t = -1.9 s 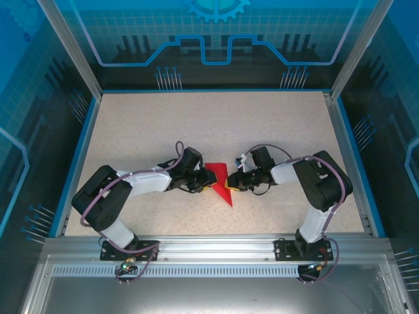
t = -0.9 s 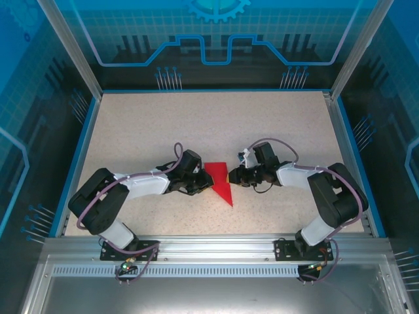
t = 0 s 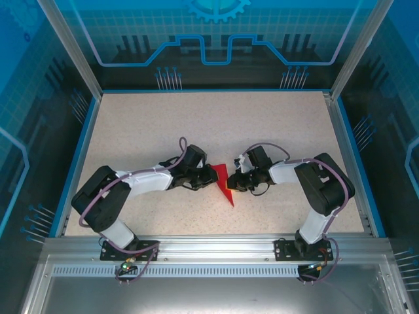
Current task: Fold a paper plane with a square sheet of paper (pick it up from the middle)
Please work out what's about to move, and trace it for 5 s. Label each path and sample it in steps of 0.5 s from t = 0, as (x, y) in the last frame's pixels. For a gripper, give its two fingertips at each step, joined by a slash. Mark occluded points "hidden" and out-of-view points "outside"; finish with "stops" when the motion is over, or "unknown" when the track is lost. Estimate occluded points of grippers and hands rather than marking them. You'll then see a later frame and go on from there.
robot's left gripper: (215, 181)/(217, 180) (216, 181)/(216, 181) (216, 181)/(216, 181) (216, 181)/(216, 181) (216, 181)/(216, 181) (212, 182)/(217, 180) (205, 171)/(214, 167) (205, 175)/(214, 171) (207, 175)/(215, 171) (212, 175)/(217, 173) (216, 176)/(221, 174)
robot's right gripper: (226, 187)/(227, 188) (226, 184)/(229, 185) (223, 195)/(230, 190) (221, 198)/(227, 190) (223, 193)/(226, 190) (224, 191)/(224, 191) (226, 187)/(226, 187) (226, 190)/(226, 190) (225, 188)/(225, 188) (225, 186)/(225, 186) (227, 185)/(227, 185)

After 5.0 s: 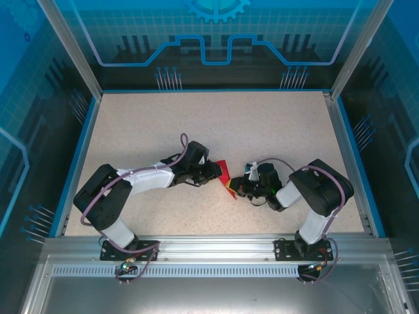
robot's left gripper: (216, 176)/(221, 174) (221, 177)/(226, 174) (224, 176)/(229, 173) (226, 175)/(231, 172) (227, 173)/(232, 171) (227, 174)/(232, 172) (227, 173)/(232, 171) (226, 172)/(233, 170) (228, 166)/(235, 163) (228, 171)/(235, 168) (229, 172)/(236, 169)

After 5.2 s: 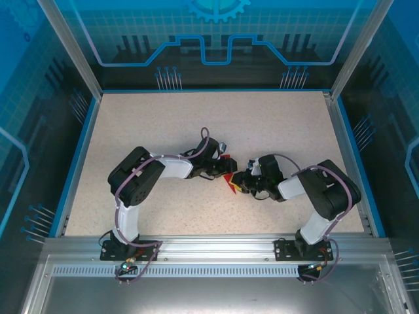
robot's right gripper: (230, 181)/(231, 183) (230, 184)/(232, 185) (232, 185)/(233, 186) (233, 187)/(234, 187) (233, 187)/(234, 188) (234, 191)/(236, 191) (235, 191)/(237, 192) (235, 191)/(237, 192) (237, 187)/(238, 188) (228, 189)/(229, 189) (233, 190)/(233, 190)

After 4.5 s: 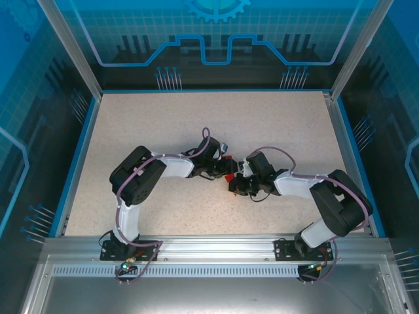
robot's right gripper: (228, 189)/(229, 189) (233, 190)/(233, 190) (234, 190)/(234, 191) (237, 193)/(237, 193) (237, 189)/(238, 189) (229, 185)/(230, 185) (234, 184)/(235, 185) (234, 185)/(235, 185) (230, 181)/(231, 182) (231, 182)/(232, 183) (233, 183)/(233, 183)

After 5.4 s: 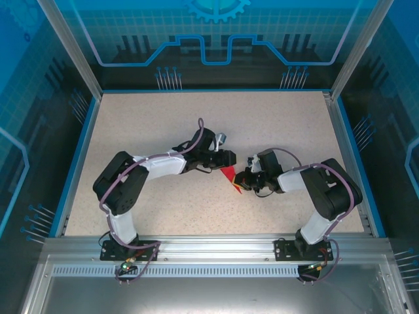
red folded paper: (227, 169) (227, 169) (227, 169) (226, 168) (226, 168) (224, 169) (220, 170) (219, 172) stops
robot's left gripper: (229, 163)/(236, 161) (227, 170)/(234, 168) (226, 168)/(232, 167) (221, 160)/(227, 159) (213, 152)/(219, 151) (208, 146)/(214, 144) (222, 166)/(228, 164) (220, 174)/(226, 172) stops
robot's right gripper: (233, 182)/(233, 182) (233, 182)/(233, 182) (233, 183)/(233, 183) (233, 183)/(233, 183) (233, 183)/(233, 183) (232, 182)/(232, 182) (220, 186)/(220, 186) (222, 188)/(222, 188) (219, 187)/(219, 187) (222, 194)/(223, 194) (226, 198)/(226, 198)

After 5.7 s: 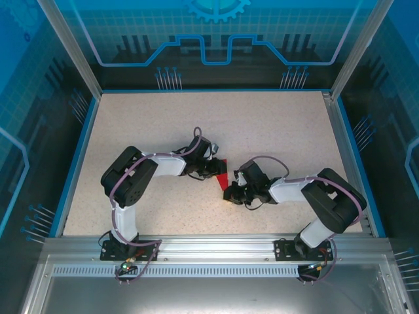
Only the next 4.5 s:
robot's right gripper: (224, 198)/(225, 199) (228, 202)/(229, 202) (221, 188)/(223, 189) (224, 195)/(226, 195) (224, 194)/(226, 195) (224, 194)/(226, 195) (224, 194)/(226, 195) (224, 193)/(226, 195) (225, 189)/(227, 190) (224, 192)/(225, 193)

